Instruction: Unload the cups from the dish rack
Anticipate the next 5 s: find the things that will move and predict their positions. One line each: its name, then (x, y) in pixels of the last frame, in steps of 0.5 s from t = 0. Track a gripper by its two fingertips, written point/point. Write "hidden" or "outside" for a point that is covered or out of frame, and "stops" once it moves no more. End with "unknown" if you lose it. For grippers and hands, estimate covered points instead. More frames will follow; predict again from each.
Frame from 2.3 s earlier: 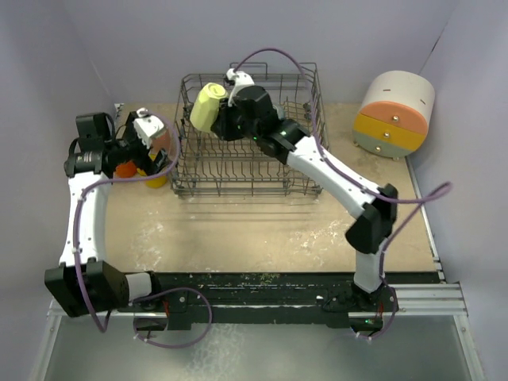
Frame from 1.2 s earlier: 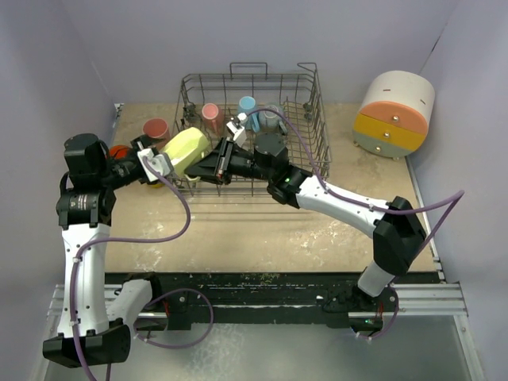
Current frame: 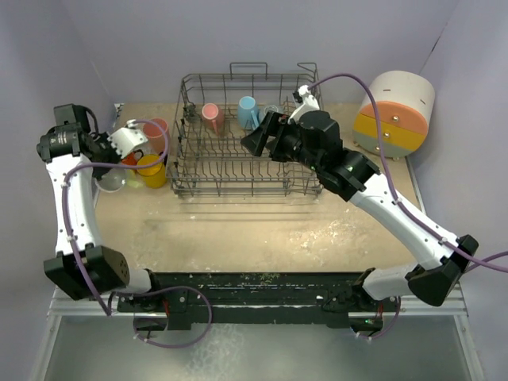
pale yellow-green mug: (116, 178) (114, 200) (119, 197) (116, 192) stops
robot's left gripper: (107, 168)/(108, 170) (102, 194)/(103, 195) (109, 190)/(110, 192) (100, 173)/(116, 189) (91, 129)/(115, 149) (109, 125)/(134, 140) (112, 126)/(136, 140) (114, 128)/(138, 142) stops
robot's right gripper: (243, 140)/(265, 144) (248, 146)/(272, 147) (248, 148)/(272, 149) (246, 140)/(271, 142) (256, 109)/(281, 110) (275, 123)/(291, 122) (278, 129)/(291, 127) (279, 129)/(289, 126) (280, 109)/(289, 107) (279, 116)/(287, 114) (277, 117)/(287, 115)

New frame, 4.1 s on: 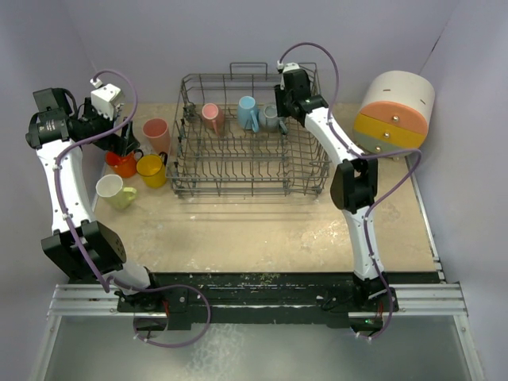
grey mug: (272, 117) (272, 117) (271, 116) (271, 114) (272, 111) (276, 97) (267, 101) (233, 130) (200, 153) (192, 158) (186, 164)
robot's left gripper: (115, 129)/(139, 143) (115, 129)/(139, 143) (116, 129)/(139, 142) (115, 128)/(139, 142) (118, 132)/(141, 145) (124, 136)/(145, 149) (156, 131)/(172, 152) (183, 133)/(193, 163) (175, 143)/(184, 165) (173, 143)/(182, 160) (176, 144)/(177, 145)
robot's right gripper: (281, 110)/(289, 108) (279, 116)/(287, 114) (276, 118)/(286, 115) (273, 133)/(280, 131) (277, 129)/(281, 128) (279, 116)/(283, 115) (278, 101)/(282, 101) (232, 158)/(234, 159) (207, 170)/(208, 172) (195, 182)/(196, 184) (191, 183)/(191, 192)

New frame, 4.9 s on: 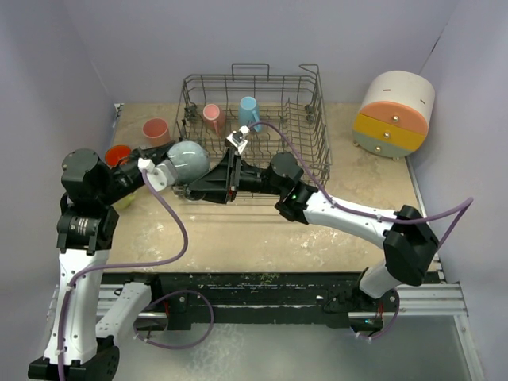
grey mug: (188, 162) (174, 175) (161, 188) (150, 199) (154, 199) (157, 198) (161, 197) stops
robot's left gripper: (176, 143)/(177, 145) (162, 143)/(163, 145) (138, 169)/(139, 171) (143, 187)/(144, 188) (149, 190)/(150, 191) (150, 188)/(151, 190) (147, 179)/(152, 189) (140, 134)/(158, 160) (147, 145)/(163, 169) (150, 148)/(166, 172) (150, 150)/(166, 173)
robot's right gripper: (190, 185)/(191, 192) (228, 155)/(236, 163) (246, 148)/(262, 153) (250, 149)/(267, 154) (253, 147)/(270, 151) (253, 147)/(270, 151) (253, 146)/(270, 150) (239, 113)/(264, 112) (251, 123)/(269, 118) (256, 121)/(269, 118) (257, 124)/(265, 122)

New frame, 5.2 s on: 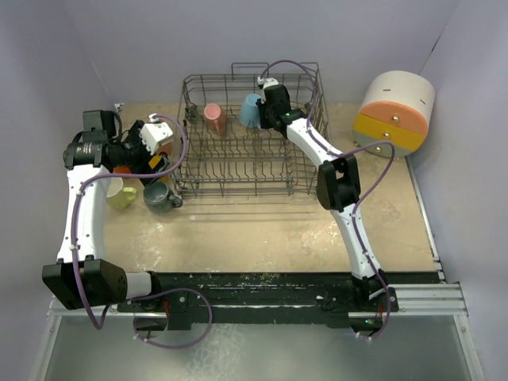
light blue mug: (252, 111) (252, 102) (252, 131) (254, 157) (263, 162) (270, 166) (270, 166) (270, 165) (270, 160) (277, 137) (302, 119)
robot's left gripper: (150, 150)/(166, 173) (151, 148)/(167, 172) (153, 139)/(170, 163) (176, 144)/(191, 169) (171, 147)/(187, 171) (170, 148)/(186, 172) (169, 150)/(185, 174) (169, 150)/(185, 174) (168, 149)/(185, 174) stops
robot's right gripper: (260, 122)/(264, 121) (260, 111)/(263, 110) (251, 79)/(253, 78) (240, 118)/(240, 118) (247, 132)/(267, 129) (258, 147)/(274, 143) (268, 146)/(283, 143) (272, 155)/(283, 153) (281, 155)/(283, 155) (273, 122)/(276, 122) (333, 110)/(336, 110)

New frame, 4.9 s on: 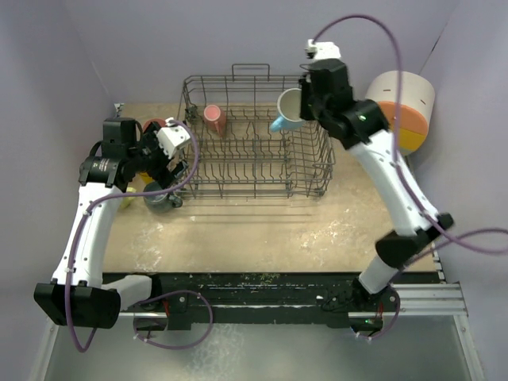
light blue mug: (290, 110) (337, 142) (357, 163) (350, 172) (347, 178) stops
robot's left gripper: (165, 149)/(183, 174) (163, 147)/(183, 171) (163, 151)/(182, 175) (169, 139)/(188, 160) (166, 137)/(186, 158) (167, 138)/(187, 158) (193, 106)/(212, 122) (205, 107)/(223, 121) stops
robot's right gripper: (306, 102)/(309, 102) (382, 139)/(385, 140) (373, 163)/(376, 164) (362, 176)/(364, 177) (361, 179)/(363, 180) (362, 163)/(375, 171) (356, 116)/(382, 132) (312, 130)/(340, 137) (306, 126)/(333, 133) (306, 129)/(329, 134) (307, 129)/(328, 134)

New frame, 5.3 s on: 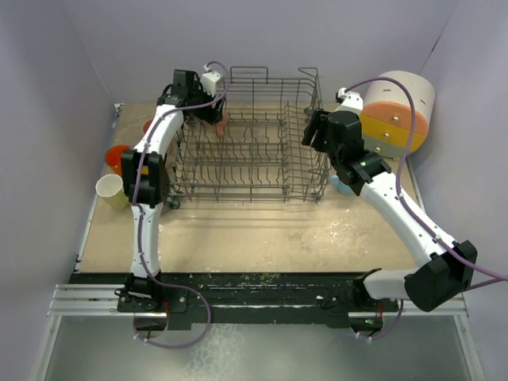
pink mug with loop handle: (218, 120) (221, 100) (228, 132) (230, 126) (233, 121) (234, 118) (234, 118) (234, 117) (234, 119) (241, 140) (260, 202)
robot's left gripper: (208, 108)/(222, 118) (208, 82)/(223, 94) (220, 119)/(230, 128) (227, 111)/(233, 119) (229, 109)/(234, 115) (226, 107)/(231, 111) (225, 108)/(229, 113) (225, 105)/(229, 109) (226, 106)/(229, 110) (192, 109)/(208, 124) (162, 153)/(186, 173)
robot's right gripper: (307, 130)/(327, 134) (304, 130)/(323, 134) (289, 135)/(308, 138) (257, 125)/(268, 134) (248, 119)/(254, 129) (240, 117)/(240, 125) (261, 115)/(265, 124) (244, 116)/(247, 125) (236, 114)/(235, 116) (244, 129)/(245, 130) (255, 204)/(256, 204)

